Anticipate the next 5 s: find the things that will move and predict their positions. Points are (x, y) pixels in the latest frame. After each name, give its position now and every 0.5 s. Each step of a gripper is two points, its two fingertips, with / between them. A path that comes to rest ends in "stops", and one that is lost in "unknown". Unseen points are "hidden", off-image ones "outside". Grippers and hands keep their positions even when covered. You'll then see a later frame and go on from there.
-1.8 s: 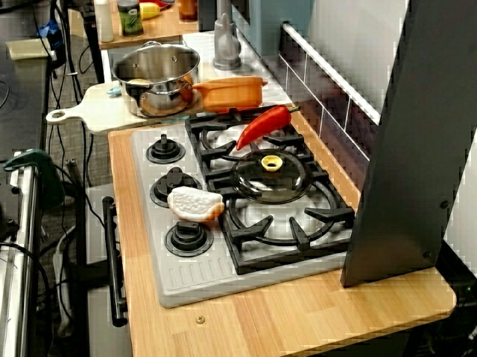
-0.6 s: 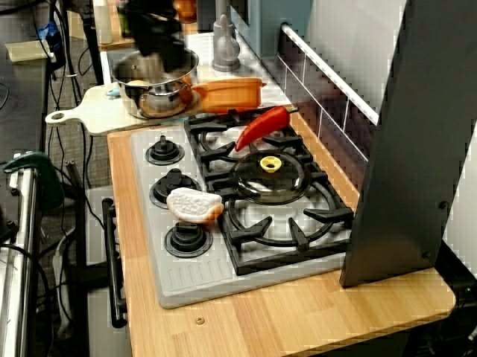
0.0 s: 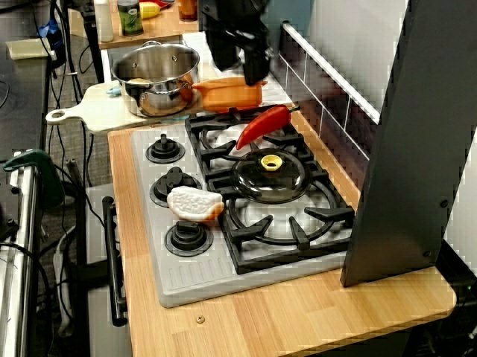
red chili pepper: (265, 125) (265, 125) (265, 125) (265, 125) (265, 125) (265, 125) (264, 125) (263, 128) (262, 129) (258, 109) (245, 83)
black robot gripper: (256, 82)/(226, 68) (273, 98)/(246, 81) (282, 110)/(260, 91) (278, 112)/(260, 92) (280, 114)/(262, 95) (285, 125)/(268, 105) (284, 135)/(269, 113) (282, 136)/(271, 118) (280, 135)/(271, 118) (272, 106)/(262, 92) (260, 79)/(249, 68)

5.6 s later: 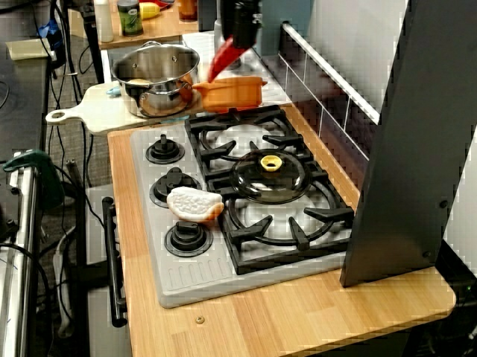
red chili pepper: (230, 53) (197, 37) (176, 36) (165, 40) (160, 44) (162, 79) (162, 86) (162, 86) (162, 86) (162, 86) hidden
black robot gripper: (244, 48)/(233, 38) (211, 31)/(198, 23) (190, 29)/(176, 22) (178, 34)/(164, 26) (174, 38)/(160, 30) (175, 47)/(157, 35) (183, 56)/(165, 44) (186, 62)/(168, 48) (190, 77)/(179, 58) (194, 94)/(191, 71) (182, 107)/(189, 82)

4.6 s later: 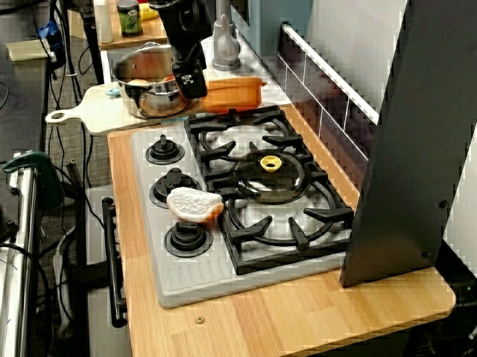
black robot gripper: (195, 97)/(194, 74) (178, 110)/(188, 84) (163, 126)/(178, 98) (151, 148)/(164, 118) (139, 170)/(149, 138) (154, 171)/(166, 140) (162, 178)/(177, 149) (164, 181)/(182, 156) (171, 193)/(189, 167) (177, 210)/(194, 180) (178, 217)/(194, 187)

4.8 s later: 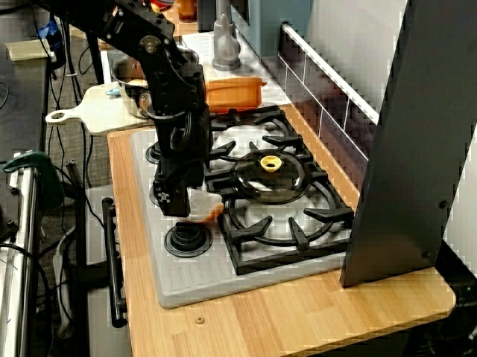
white and orange toy food piece: (195, 205) (195, 205) (191, 186) (187, 164) (183, 141) (176, 106) (169, 71) hidden hidden hidden hidden
black robot gripper: (177, 216)/(194, 186) (178, 219)/(193, 190) (175, 201)/(190, 173) (171, 178)/(186, 151) (168, 155)/(182, 129) (164, 119)/(175, 95) (160, 84)/(168, 61) (160, 73)/(162, 51) (164, 78)/(157, 58) (168, 83)/(152, 65) (169, 86)/(154, 68)

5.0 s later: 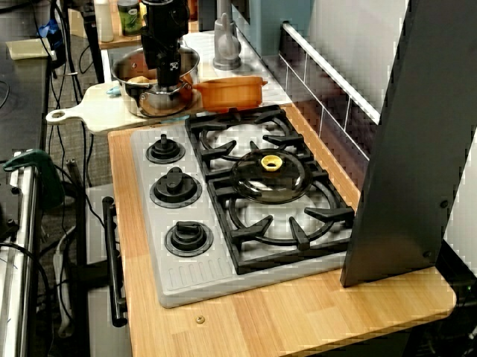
black robot gripper: (169, 86)/(154, 68) (177, 84)/(163, 68) (190, 84)/(178, 67) (203, 84)/(193, 67) (212, 80)/(204, 63) (219, 71)/(211, 56) (232, 72)/(221, 58) (238, 74)/(227, 61) (238, 77)/(227, 64) (238, 83)/(227, 69) (238, 89)/(227, 74)

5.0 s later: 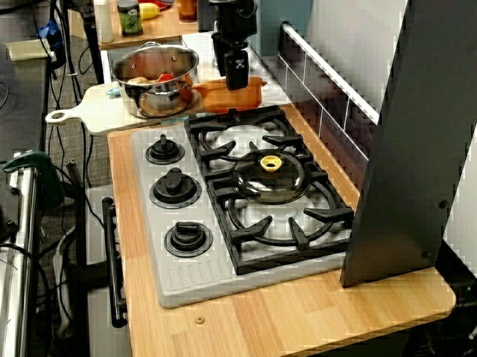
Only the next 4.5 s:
orange plastic pot: (230, 95) (230, 95) (230, 95) (226, 87) (225, 82) (230, 84) (235, 86) (231, 93) (223, 97) (213, 103)
black robot gripper: (238, 89)/(227, 74) (238, 95)/(227, 79) (238, 97)/(230, 83) (234, 94)/(227, 80) (234, 93)/(228, 80) (238, 95)/(232, 81) (242, 97)/(236, 83) (237, 105)/(233, 91) (228, 110)/(224, 96) (215, 118)/(211, 104)

